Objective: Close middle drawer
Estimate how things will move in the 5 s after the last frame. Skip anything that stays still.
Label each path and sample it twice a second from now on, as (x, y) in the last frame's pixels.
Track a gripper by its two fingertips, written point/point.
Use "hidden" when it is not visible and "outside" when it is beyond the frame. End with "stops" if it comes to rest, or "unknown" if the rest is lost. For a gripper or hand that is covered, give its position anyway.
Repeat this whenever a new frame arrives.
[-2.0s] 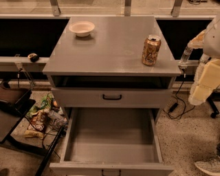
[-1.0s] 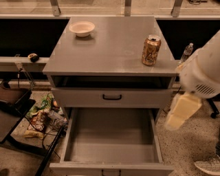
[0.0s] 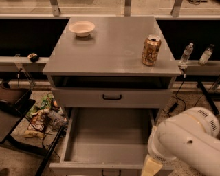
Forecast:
grey drawer with black handle: (112, 142) (112, 142) (112, 142) (112, 142) (112, 142) (112, 142) (112, 142) (112, 140) (112, 139) (112, 136) (111, 132)
robot gripper: (154, 128)/(145, 175) (153, 134)/(146, 175) (150, 147)/(143, 175) outside outside outside outside (140, 171)/(138, 174) (139, 171)/(137, 174) (138, 167)/(136, 171) (137, 162)/(134, 167)

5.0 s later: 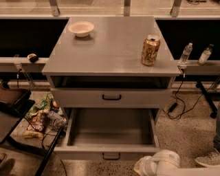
grey drawer with black handle: (111, 132) (112, 128) (112, 125) (112, 121) (112, 118) (112, 116) (112, 116) (112, 115) (112, 113) stops
robot gripper: (137, 162)/(134, 167) (136, 154)/(133, 159) (135, 147)/(133, 151) (134, 139)/(133, 143) (135, 132)/(133, 135) (135, 129)/(134, 133) (135, 129)/(133, 133) (136, 128)/(132, 137) (140, 122)/(130, 148) (141, 124)/(131, 148) (143, 127)/(135, 148)

